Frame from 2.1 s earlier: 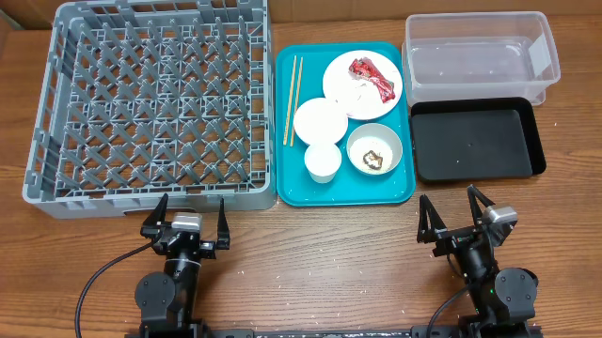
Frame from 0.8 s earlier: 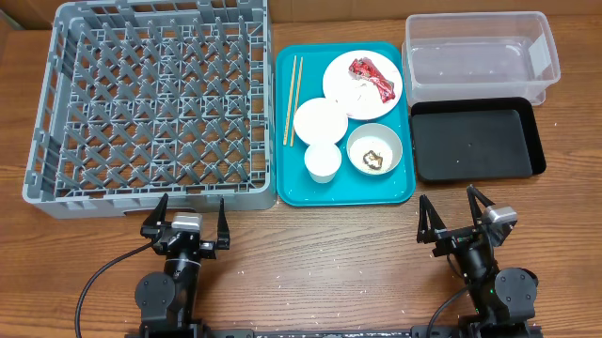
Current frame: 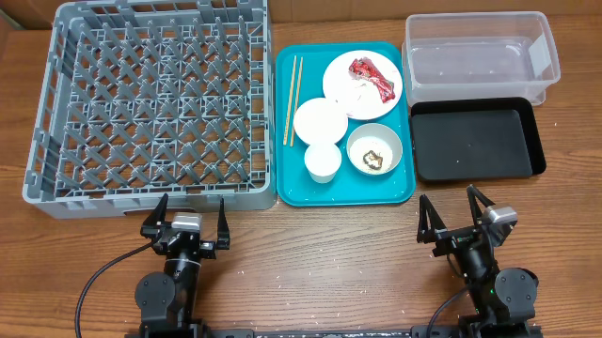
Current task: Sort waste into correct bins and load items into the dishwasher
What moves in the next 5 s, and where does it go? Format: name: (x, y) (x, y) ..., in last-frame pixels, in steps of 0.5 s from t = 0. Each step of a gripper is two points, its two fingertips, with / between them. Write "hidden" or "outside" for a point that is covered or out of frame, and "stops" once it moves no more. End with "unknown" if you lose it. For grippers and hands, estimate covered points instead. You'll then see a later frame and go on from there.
crumpled white napkin: (353, 95) (353, 95) (353, 95) (353, 95) (353, 95) (353, 95) (353, 95) (370, 40) (404, 30) (442, 55) (455, 63)
robot's right gripper: (424, 196)/(469, 188) (415, 202)/(458, 188) (425, 185)/(473, 168) (393, 108)/(436, 97) (330, 86)/(366, 81) (343, 89)/(382, 84) (349, 95)/(379, 90) (369, 75)/(369, 75) (466, 20)/(470, 22) (386, 34)/(430, 37) (346, 93)/(382, 76)

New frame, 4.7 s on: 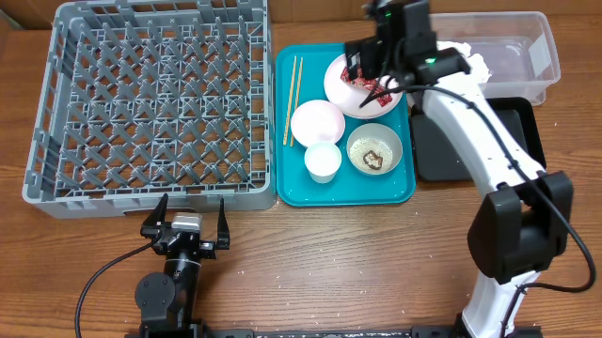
red wrapper: (367, 84) (365, 84) hidden hidden hidden (455, 72) stops
robot's right gripper: (346, 56)/(390, 45) (348, 103)/(378, 88) (365, 97)/(365, 97) (450, 16)/(450, 16) (411, 56)/(451, 72) (348, 120)/(374, 128) (349, 141)/(370, 146) (344, 157)/(360, 157) (351, 173)/(368, 170) (352, 182)/(365, 174) (354, 184)/(360, 181)

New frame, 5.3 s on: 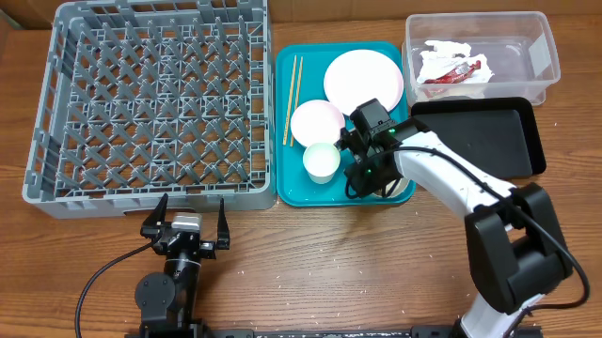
light grey bowl: (385, 173) (397, 133) (447, 121) (471, 115) (470, 115) (473, 105) (461, 102) (453, 101) (444, 103) (428, 101) (359, 126)
white rice: (382, 177) (400, 139) (458, 135) (473, 152) (472, 150) stops
brown food scrap: hidden (403, 145) (461, 136) (493, 166) (493, 166) (493, 166) (493, 166) (493, 166) (493, 166) (493, 166) hidden
robot's right gripper: (359, 185)/(360, 185) (373, 136)/(373, 136) (445, 114)/(445, 114) (474, 111)/(474, 111) (482, 96)/(482, 96) (486, 89)/(486, 89) (468, 86)/(468, 86) (466, 86)/(466, 86) (456, 88)/(456, 88) (437, 82)/(437, 82) (356, 125)/(356, 125)

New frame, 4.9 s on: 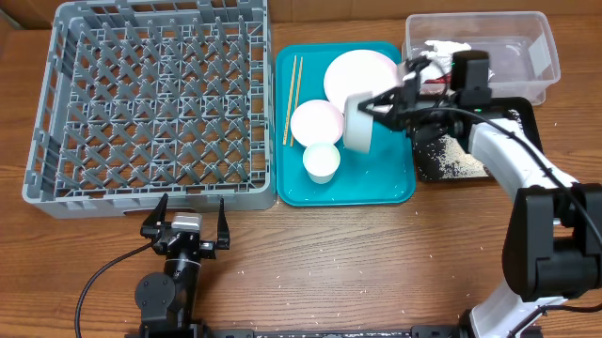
light grey bowl: (358, 122) (363, 142) (367, 161) stops
white cup: (322, 162) (322, 162) (322, 162) (322, 162) (322, 162) (326, 163) (339, 137) (328, 138) (309, 147) (291, 156) (287, 155)
robot's left gripper: (168, 196)/(220, 201) (168, 196)/(220, 201) (168, 196)/(220, 201) (168, 196)/(220, 201) (168, 196)/(220, 201) (167, 195)/(219, 199) (201, 180)/(246, 191) (268, 145)/(269, 117) (290, 164)/(286, 144) stops
robot's right gripper: (358, 112)/(358, 112) (356, 152)/(356, 152) (349, 164)/(360, 164) (337, 144)/(361, 144) (336, 157)/(348, 157) (343, 164)/(343, 164) (366, 135)/(366, 135) (345, 117)/(345, 117) (316, 144)/(316, 144) (303, 159)/(303, 159) (302, 147)/(302, 147)

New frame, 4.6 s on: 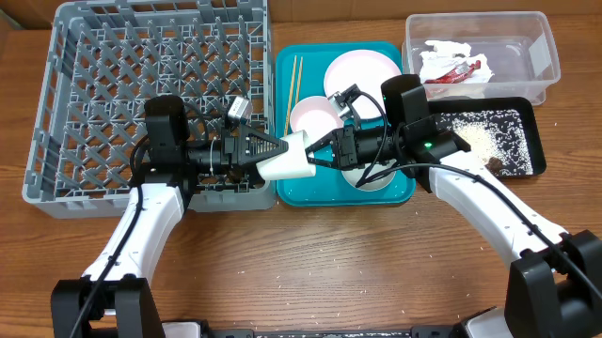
white cup: (287, 158) (287, 155) (287, 152) (287, 151) (284, 145) (268, 118) (242, 118) (220, 146) (227, 162) (242, 167) (241, 170)
robot's left gripper: (290, 162)/(288, 147) (292, 164)/(290, 148) (293, 165)/(290, 147) (292, 164)/(289, 147) (289, 159)/(288, 149) (267, 126)/(270, 118) (224, 119)/(240, 105) (199, 150)/(225, 141) (204, 160)/(232, 154) (229, 163)/(254, 160) (217, 167)/(263, 163)
robot's right gripper: (302, 156)/(302, 156) (303, 150)/(303, 150) (303, 153)/(303, 153) (303, 157)/(303, 157) (302, 158)/(305, 159) (322, 151)/(340, 159) (327, 151)/(353, 159) (330, 149)/(359, 157) stops

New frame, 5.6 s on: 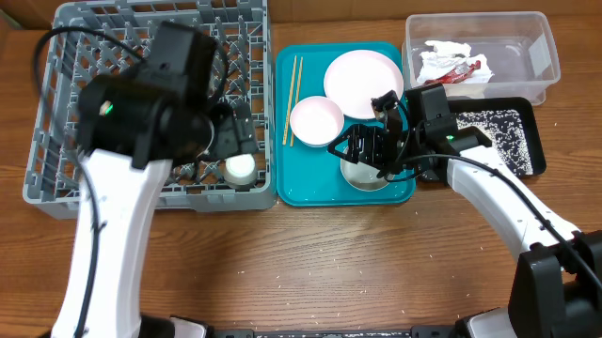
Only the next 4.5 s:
robot's left gripper: (190, 151)/(248, 137) (192, 158)/(252, 143) (195, 156)/(254, 143) (202, 140)/(260, 129) (253, 131)/(305, 124) (292, 135)/(335, 129) (317, 146)/(358, 140) (328, 158)/(355, 153) (341, 159)/(355, 157) (341, 170)/(341, 170)
robot's right gripper: (330, 149)/(359, 157) (330, 150)/(359, 157) (330, 148)/(359, 157) (337, 140)/(366, 150) (421, 125)/(468, 145) (440, 128)/(486, 152) (515, 130)/(552, 170) (547, 137)/(582, 182) stops

